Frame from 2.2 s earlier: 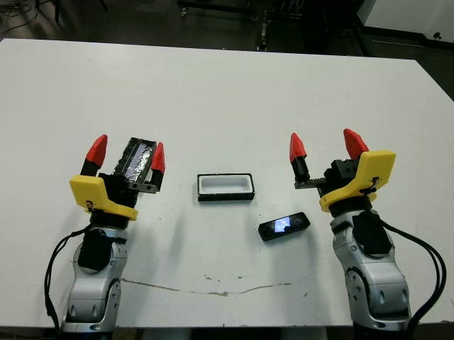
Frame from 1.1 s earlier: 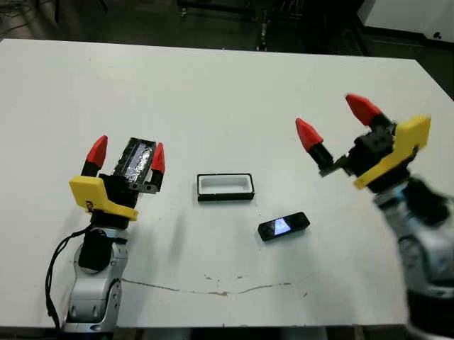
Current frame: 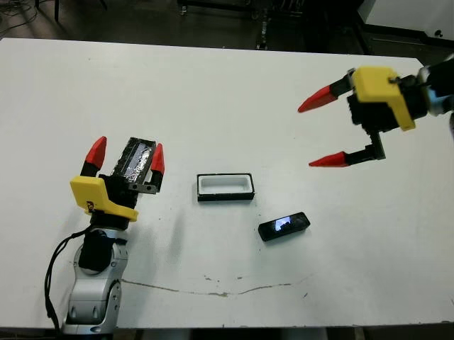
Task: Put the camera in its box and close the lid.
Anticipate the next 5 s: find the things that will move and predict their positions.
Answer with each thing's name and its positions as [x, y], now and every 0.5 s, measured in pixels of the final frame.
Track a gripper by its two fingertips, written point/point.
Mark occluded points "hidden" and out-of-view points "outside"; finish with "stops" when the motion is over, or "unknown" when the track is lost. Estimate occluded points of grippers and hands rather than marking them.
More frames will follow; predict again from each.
right gripper: [309, 164]/[298, 110] [303, 187]/[285, 139] [300, 201]/[280, 155] [301, 210]/[279, 164] [302, 218]/[278, 172] [302, 225]/[276, 179] [300, 232]/[274, 186] [298, 236]/[272, 192] [294, 236]/[273, 193] [294, 238]/[273, 196] [290, 233]/[275, 201]

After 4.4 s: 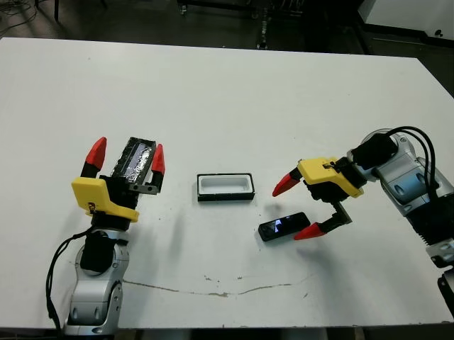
small black camera: [284, 226] [283, 223] [281, 220] [280, 216] [267, 184] [253, 152] [236, 148] [223, 159] [222, 167] [221, 175] [222, 180]
right gripper: [294, 239]/[273, 195] [291, 234]/[275, 200] [287, 230]/[277, 204] [284, 225]/[278, 208] [269, 193]/[267, 177] [254, 161]/[255, 146] [237, 157]/[238, 141] [225, 168]/[226, 152] [224, 176]/[224, 160] [223, 184]/[222, 167] [224, 189]/[222, 173]

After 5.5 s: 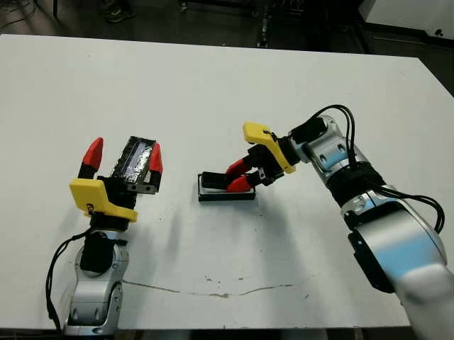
left gripper: [101, 137]/[157, 143] [101, 137]/[157, 143] [101, 137]/[157, 143] [101, 137]/[157, 143] [101, 138]/[157, 143] [101, 138]/[157, 143] [93, 134]/[152, 144] [89, 126]/[146, 142] [101, 121]/[154, 140] [110, 122]/[158, 140] [113, 128]/[160, 147]
right gripper: [226, 190]/[225, 174] [229, 190]/[227, 174] [230, 191]/[227, 174] [232, 199]/[226, 175] [236, 194]/[229, 160] [239, 163]/[239, 124] [263, 129]/[290, 96] [301, 133]/[341, 121] [320, 152]/[344, 150] [323, 155]/[332, 153] [322, 156]/[328, 154]

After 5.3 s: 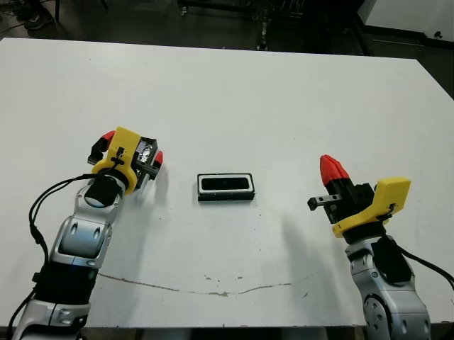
black taped box lid: [135, 164] [135, 161] [133, 153] [139, 151] [140, 152] [145, 138] [160, 146] [178, 153] [196, 154] stops
left gripper: [116, 131]/[161, 152] [117, 138]/[158, 150] [121, 146]/[158, 158] [129, 149]/[159, 165] [130, 149]/[158, 165] [138, 137]/[157, 160] [151, 149]/[160, 176] [169, 161]/[177, 190] [187, 166]/[197, 196] [192, 165]/[202, 196] [192, 167]/[203, 197]
right gripper: [322, 157]/[326, 155] [321, 158]/[325, 157] [319, 160]/[324, 158] [319, 160]/[323, 159] [318, 162]/[322, 160] [314, 164]/[318, 162] [312, 166]/[316, 165] [311, 168]/[314, 166] stops

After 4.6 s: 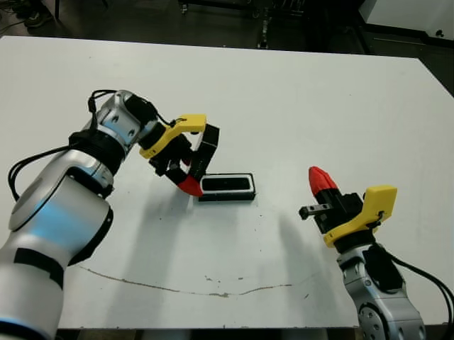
black taped box lid: [201, 152] [199, 155] [199, 160] [204, 159] [215, 169] [225, 177] [226, 176] [228, 175] [230, 177] [231, 184] [231, 183]
left gripper: [193, 165]/[202, 195] [192, 167]/[203, 198] [193, 171]/[203, 200] [197, 170]/[207, 199] [212, 166]/[215, 200] [224, 164]/[221, 201] [226, 164]/[224, 201] [228, 162]/[229, 201] [228, 162]/[235, 210] [230, 167]/[237, 215] [227, 167]/[232, 210]
right gripper: [310, 168]/[314, 166] [309, 169]/[312, 168] [307, 171]/[311, 169] [307, 172]/[311, 170] [318, 169]/[322, 168] [327, 167]/[331, 166] stops

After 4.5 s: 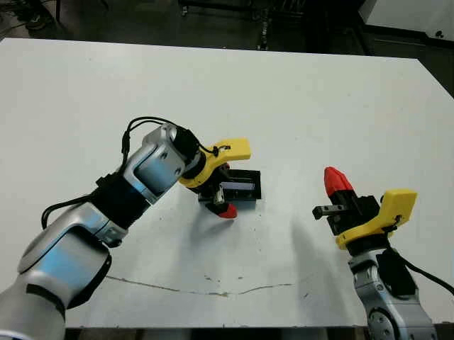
left gripper: [230, 167]/[237, 215] [227, 167]/[232, 210] [223, 167]/[227, 204] [220, 167]/[222, 200] [214, 167]/[219, 199] [209, 166]/[216, 199] [205, 166]/[213, 199] [206, 165]/[211, 200] [203, 163]/[201, 201] [184, 160]/[182, 202] [165, 157]/[162, 202]

